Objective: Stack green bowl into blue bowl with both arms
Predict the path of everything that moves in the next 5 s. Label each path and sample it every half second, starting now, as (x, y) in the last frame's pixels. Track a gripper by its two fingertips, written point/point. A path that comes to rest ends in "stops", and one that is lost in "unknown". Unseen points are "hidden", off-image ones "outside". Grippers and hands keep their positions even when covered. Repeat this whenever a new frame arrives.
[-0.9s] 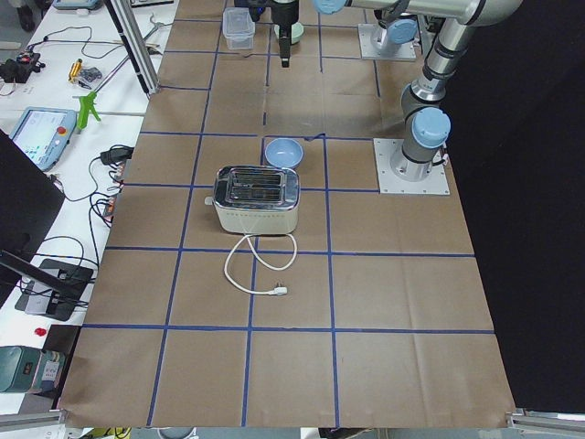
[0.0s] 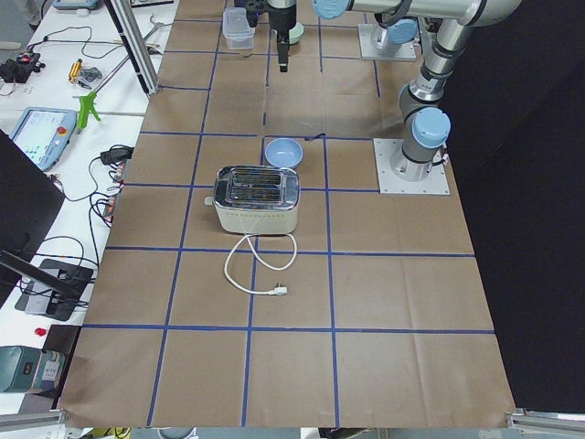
blue bowl: (283, 153) (283, 153) (283, 153) (283, 153) (283, 153) (283, 152) (278, 144) (274, 115) (271, 85) (267, 83) (266, 83)
robot's left gripper: (284, 72)/(284, 54) (279, 91)/(280, 73) (274, 120)/(275, 102) (281, 139)/(282, 122) (283, 147)/(283, 132) (282, 142)/(282, 138) (279, 130)/(279, 130) (273, 103)/(273, 102) (276, 72)/(276, 72) (273, 70)/(274, 69) (272, 73)/(275, 65)
robot's right gripper: outside outside outside outside outside outside outside (288, 11)/(289, 1) (294, 27)/(295, 18) (296, 32)/(297, 23) (294, 29)/(294, 25)

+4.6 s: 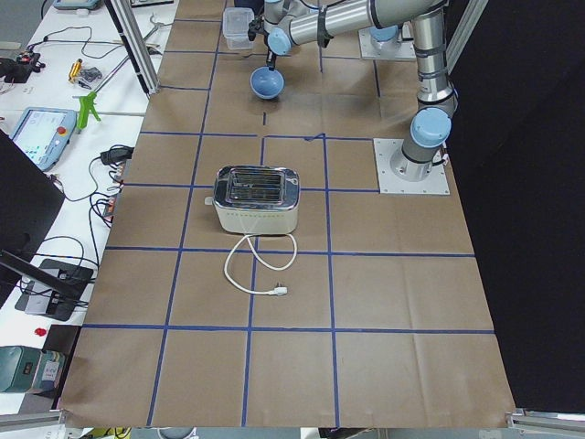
green bowl: hidden hidden hidden (284, 16) (276, 29) (267, 43) (263, 56) (262, 68) (262, 77) stops
robot's left gripper: (273, 71)/(274, 69) (272, 72)/(275, 63) (281, 63)/(286, 50) (292, 65)/(295, 50) stops
robot's right gripper: (296, 32)/(297, 22) (293, 28)/(293, 25) (288, 18)/(288, 17) (283, 4)/(284, 3) (277, 7)/(277, 6) (271, 32)/(272, 32) (269, 59)/(269, 59) (269, 70)/(269, 69) (267, 68)/(268, 65) (264, 50)/(270, 41) (270, 15)/(275, 4)

